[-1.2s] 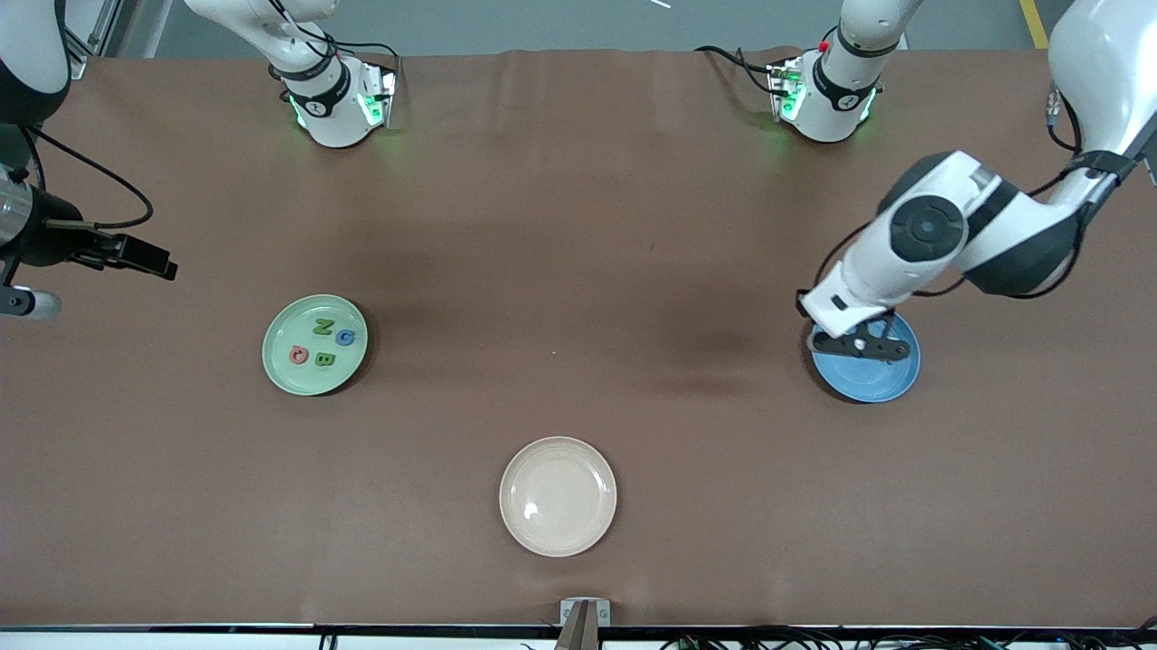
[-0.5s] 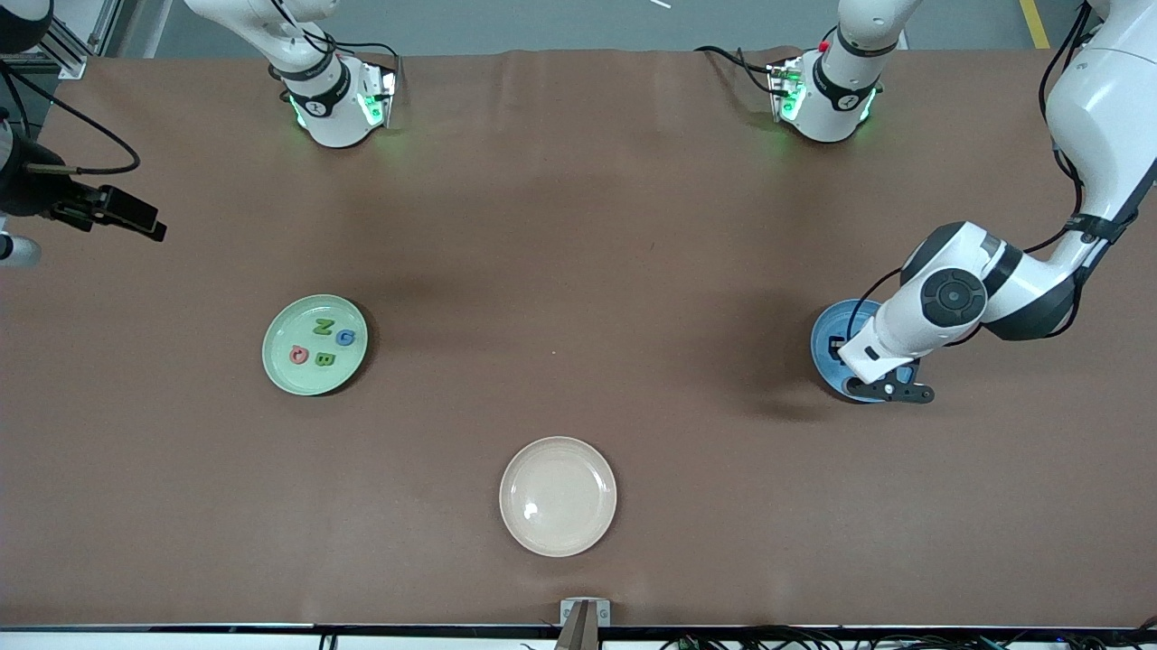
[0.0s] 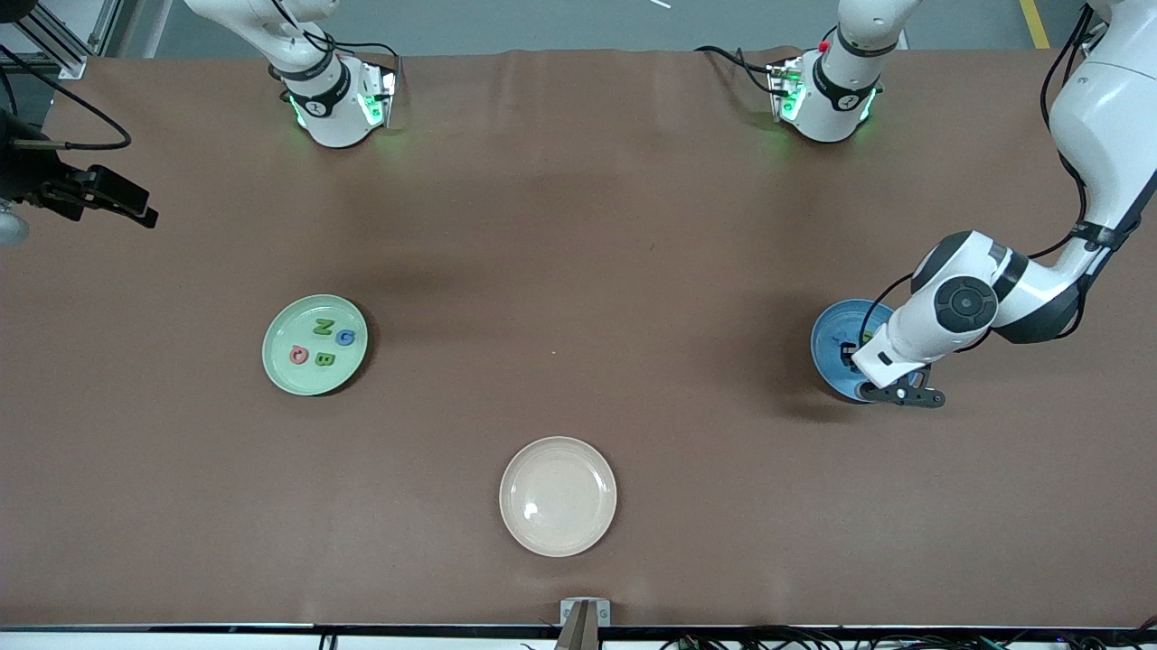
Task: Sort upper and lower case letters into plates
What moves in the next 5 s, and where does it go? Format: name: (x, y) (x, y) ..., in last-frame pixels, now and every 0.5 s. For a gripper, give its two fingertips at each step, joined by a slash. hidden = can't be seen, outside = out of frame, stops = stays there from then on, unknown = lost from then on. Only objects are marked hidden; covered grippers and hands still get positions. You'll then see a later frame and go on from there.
robot's left gripper: (855, 368)/(875, 370) (851, 369)/(870, 372) (844, 372)/(873, 376) (844, 377)/(896, 383) (830, 369)/(883, 375) (897, 346)/(955, 352) (949, 303)/(1011, 302) (983, 288)/(1049, 284) (1018, 279)/(1088, 274) (1023, 278)/(1094, 274) (1030, 280)/(1101, 276)

